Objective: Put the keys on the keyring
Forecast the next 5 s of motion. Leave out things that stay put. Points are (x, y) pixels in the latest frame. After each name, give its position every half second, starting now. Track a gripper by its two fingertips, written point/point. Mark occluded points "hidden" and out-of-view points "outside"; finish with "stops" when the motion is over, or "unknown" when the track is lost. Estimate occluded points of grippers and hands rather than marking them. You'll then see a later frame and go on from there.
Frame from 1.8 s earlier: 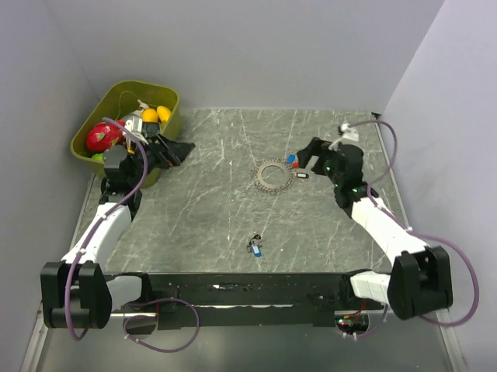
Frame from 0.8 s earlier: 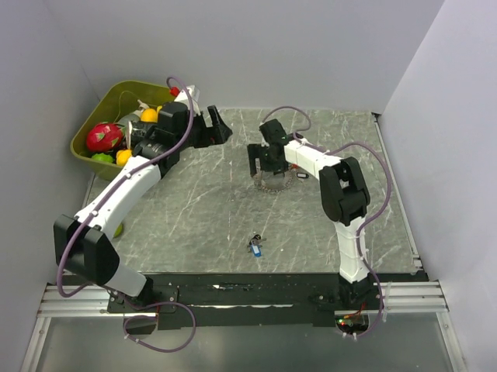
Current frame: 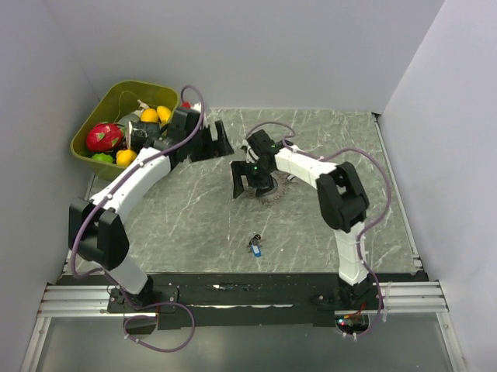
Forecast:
large metal keyring with tags: (269, 186) (267, 185) (266, 185) (263, 184) (256, 186) (252, 189) stops
robot's left gripper: (210, 156)/(233, 152) (210, 188)/(232, 184) (224, 174)/(246, 173) (242, 185)/(250, 185) (236, 201)/(238, 201) (215, 198)/(238, 198) (220, 211)/(240, 210) (223, 210)/(241, 210) (223, 209)/(241, 208) stops
robot's right gripper: (235, 197)/(256, 196) (260, 203)/(282, 201) (272, 182)/(292, 189) (269, 189)/(278, 194) (260, 192)/(269, 196) (258, 202)/(278, 205) (248, 231)/(264, 225) (252, 240)/(259, 237) (251, 240)/(251, 240) (253, 235)/(253, 235) (247, 235)/(255, 231)

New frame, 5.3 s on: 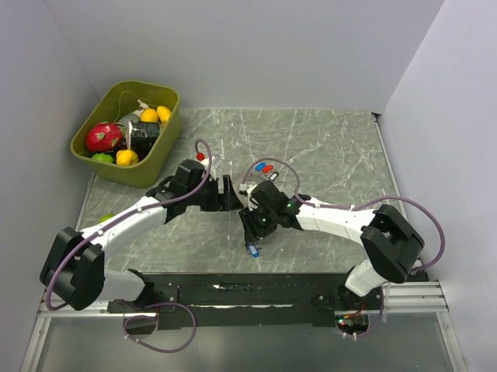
robot's left gripper: (224, 206)/(242, 206) (225, 206)/(242, 206) (225, 209)/(242, 209) (225, 208)/(243, 208) (225, 208)/(243, 208) (225, 207)/(243, 207) (237, 226)/(248, 227) (246, 233)/(256, 236) (251, 239)/(257, 242) stops
robot's right gripper: (246, 240)/(255, 234) (245, 243)/(253, 237) (244, 244)/(250, 240) (250, 239)/(250, 239) (254, 237)/(254, 237) (256, 229)/(262, 227) (260, 231)/(269, 228) (270, 227)/(280, 226) stops

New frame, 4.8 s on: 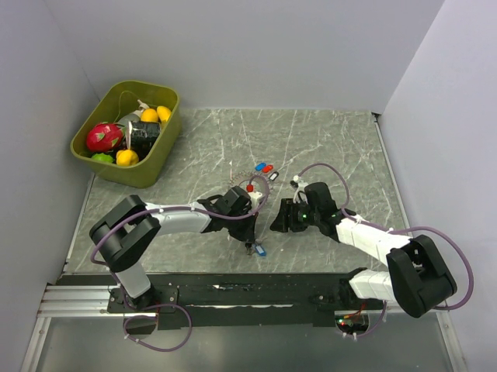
key with blue tag: (259, 249) (262, 249) (262, 249) (262, 247) (253, 223) (256, 221) (255, 223) stops
robot's left gripper: (254, 241)/(254, 241) (253, 235)/(262, 240) (254, 242)/(259, 245) (256, 245)/(257, 245) (257, 222)/(257, 222) (257, 213)/(258, 213) (240, 211)/(256, 217) (229, 210)/(240, 209) (243, 210)/(251, 210) (241, 212)/(249, 212) (225, 193)/(236, 189)
robot's right gripper: (271, 227)/(280, 226) (271, 229)/(281, 228) (271, 231)/(281, 230) (272, 231)/(281, 230) (272, 229)/(281, 229) (271, 227)/(285, 226) (269, 226)/(287, 224) (265, 216)/(281, 214) (261, 215)/(277, 215) (263, 207)/(279, 208) (260, 169)/(276, 171)

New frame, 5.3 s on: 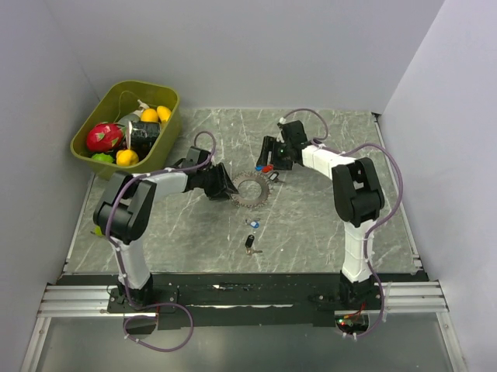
large metal keyring with tags: (252, 189) (252, 191) (252, 193) (252, 193) (253, 193) (255, 193) (260, 192) (265, 193) (266, 197) (262, 201) (262, 201)
robot's left gripper: (229, 197)/(237, 193) (235, 190)/(239, 188) (245, 178)/(247, 177) (252, 181)/(260, 179) (226, 191)/(238, 187) (231, 201)/(241, 195) (239, 186)/(243, 184) (255, 177)/(259, 175) (255, 178)/(267, 175) (241, 173)/(255, 172) (228, 199)/(241, 196)
robot's right gripper: (257, 165)/(273, 168) (262, 181)/(269, 182) (267, 200)/(272, 202) (266, 201)/(272, 203) (267, 183)/(276, 184) (267, 184)/(276, 186) (273, 193)/(278, 194) (275, 206)/(279, 208) (270, 201)/(279, 204) (269, 198)/(281, 202) (268, 192)/(280, 196)

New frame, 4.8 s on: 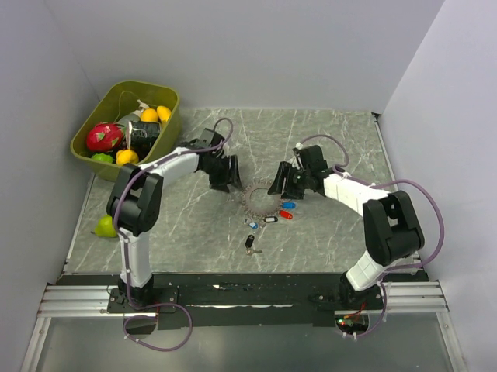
large metal keyring with tags: (262, 201) (262, 201) (267, 199) (269, 197) (269, 197) (269, 197) (269, 197) (269, 197) (268, 196) (268, 195) (254, 174)
robot's left gripper: (229, 191)/(242, 189) (234, 201)/(244, 198) (245, 194)/(255, 190) (250, 186)/(260, 182) (234, 187)/(243, 184) (238, 197)/(246, 195) (244, 197)/(250, 196) (247, 198)/(252, 198) (248, 200)/(249, 200) (248, 196)/(248, 196) (254, 155)/(254, 155)
robot's right gripper: (268, 193)/(281, 197) (268, 193)/(280, 196) (268, 193)/(280, 197) (268, 196)/(281, 198) (264, 198)/(276, 199) (263, 197)/(275, 198) (263, 197)/(275, 198) (263, 197)/(275, 198) (263, 196)/(275, 198) (263, 195)/(275, 197) (267, 176)/(280, 176)

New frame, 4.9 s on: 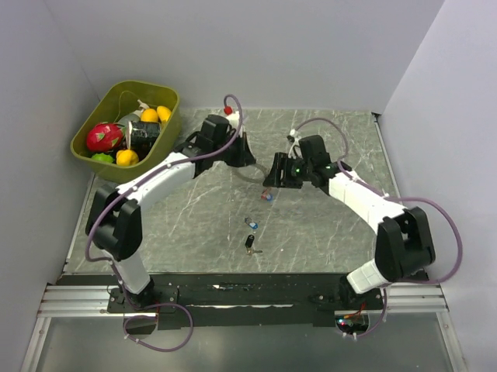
large metal keyring with tags: (256, 172) (251, 180) (249, 185) (256, 187) (257, 191) (260, 193) (264, 193) (262, 194) (261, 191) (260, 185) (264, 187)
robot's left gripper: (255, 162)/(255, 162) (253, 148)/(253, 148) (257, 165)/(257, 165) (260, 168)/(260, 168) (261, 172)/(261, 172) (262, 172)/(262, 172) (262, 171)/(262, 174) (246, 150)/(247, 162) (252, 153)/(251, 160) (261, 159)/(261, 163) (262, 156)/(262, 167)
robot's right gripper: (264, 184)/(277, 185) (271, 162)/(283, 158) (272, 164)/(279, 154) (266, 171)/(269, 161) (263, 172)/(265, 162) (262, 169)/(262, 167) (262, 169)/(262, 169) (264, 171)/(264, 171) (266, 164)/(266, 164) stops

